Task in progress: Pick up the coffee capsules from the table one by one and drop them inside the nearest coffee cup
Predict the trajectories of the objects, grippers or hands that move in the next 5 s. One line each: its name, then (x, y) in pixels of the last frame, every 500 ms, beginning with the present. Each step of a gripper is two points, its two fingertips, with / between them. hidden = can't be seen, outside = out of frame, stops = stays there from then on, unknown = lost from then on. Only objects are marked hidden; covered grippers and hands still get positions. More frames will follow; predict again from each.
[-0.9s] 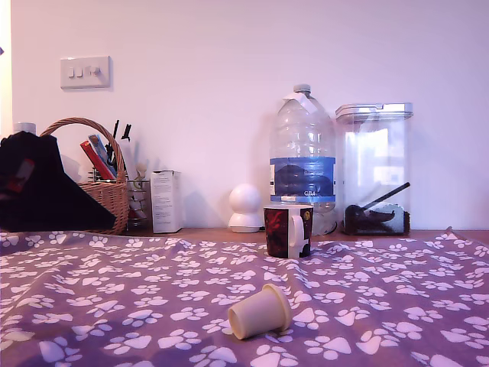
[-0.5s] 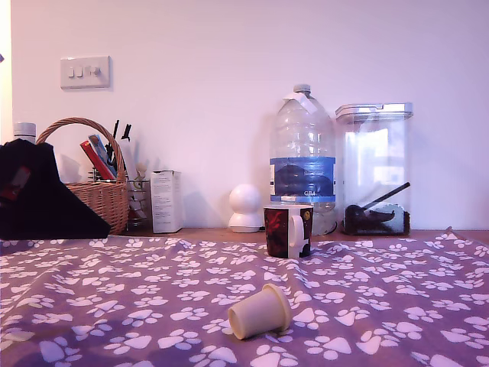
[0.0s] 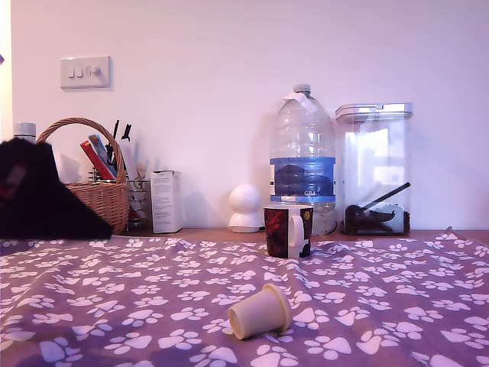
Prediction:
beige coffee capsule: (261, 313) (261, 313) (261, 313) (261, 313) (261, 313) (261, 313) (257, 312) (260, 308) (270, 249) (248, 181) (222, 151)
black robot gripper: (112, 232)/(100, 229) (153, 209)/(129, 209) (191, 234)/(165, 228) (229, 258)/(200, 246) (268, 291)/(236, 272) (283, 320)/(253, 297) (277, 328)/(258, 310) (278, 323)/(265, 310) (285, 264)/(272, 253) (262, 193)/(251, 187) (236, 160)/(227, 157)

